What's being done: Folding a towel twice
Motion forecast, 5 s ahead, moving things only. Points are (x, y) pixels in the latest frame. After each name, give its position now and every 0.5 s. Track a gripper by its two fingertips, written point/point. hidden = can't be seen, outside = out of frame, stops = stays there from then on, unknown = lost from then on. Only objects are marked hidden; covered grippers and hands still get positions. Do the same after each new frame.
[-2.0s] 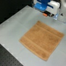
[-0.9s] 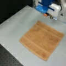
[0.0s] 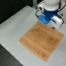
gripper: (46, 23)/(53, 29) (48, 32)/(54, 39) (49, 37)/(55, 45) (48, 41)/(53, 50) (47, 48)/(51, 57) (47, 52)/(51, 62) (44, 55)/(48, 65) (45, 57)/outside (45, 56)/(48, 65) (45, 55)/(48, 65) (46, 58)/(47, 62)

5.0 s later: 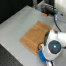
orange-brown towel: (42, 40) (42, 39) (42, 39) (42, 37) (43, 36) (45, 34) (46, 34) (47, 33) (48, 33) (49, 33) (49, 33)
gripper: (46, 58)/(47, 62) (46, 60)/(46, 60) (47, 54)/(47, 55) (47, 45)/(47, 45) (51, 38)/(51, 38) (59, 32)/(59, 32) (60, 32)/(60, 32) (61, 32)/(61, 32) (64, 33)/(64, 33) (65, 33)/(65, 33) (64, 32)/(65, 33)

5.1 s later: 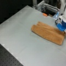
gripper: (64, 32)/(65, 33) (62, 30)/outside (63, 25)/outside (62, 20)/outside (59, 20)/(64, 25) (60, 23)/(65, 29) (60, 26)/(65, 33) (58, 31)/(63, 38) (58, 35)/(62, 43) (58, 38)/(62, 46) (58, 38)/(62, 46)

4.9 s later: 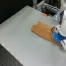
orange-brown towel: (49, 33) (49, 33) (49, 33) (49, 33) (48, 33) (48, 33) (49, 34) (45, 31) (44, 30) (42, 29) (41, 30)
gripper: (58, 39)/(62, 46) (58, 38)/(62, 46) (58, 39)/(62, 47) (57, 39)/(60, 47) (56, 39)/(58, 46) (58, 42)/(58, 44) (60, 43)/(61, 43) (57, 30)/(58, 30) (52, 23)/(52, 23) (48, 22)/(49, 22) (43, 21)/(44, 22)

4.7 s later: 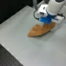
orange-brown towel: (42, 29) (40, 30) (38, 31) (38, 32) (37, 33) (37, 33) (36, 34) (36, 34) (36, 34) (37, 34) (37, 34)
gripper: (46, 21)/(47, 22) (41, 22)/(42, 22) (37, 26)/(38, 26) (36, 29)/(37, 29) (33, 30)/(34, 30) (32, 32)/(32, 32) (32, 36)/(33, 36) (32, 37)/(33, 37) (32, 37)/(34, 37) (29, 37)/(36, 36) (29, 35)/(36, 35)

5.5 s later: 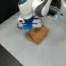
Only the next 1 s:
gripper: (28, 30)/(36, 30) (31, 26)/(39, 27) (37, 24)/(46, 26)

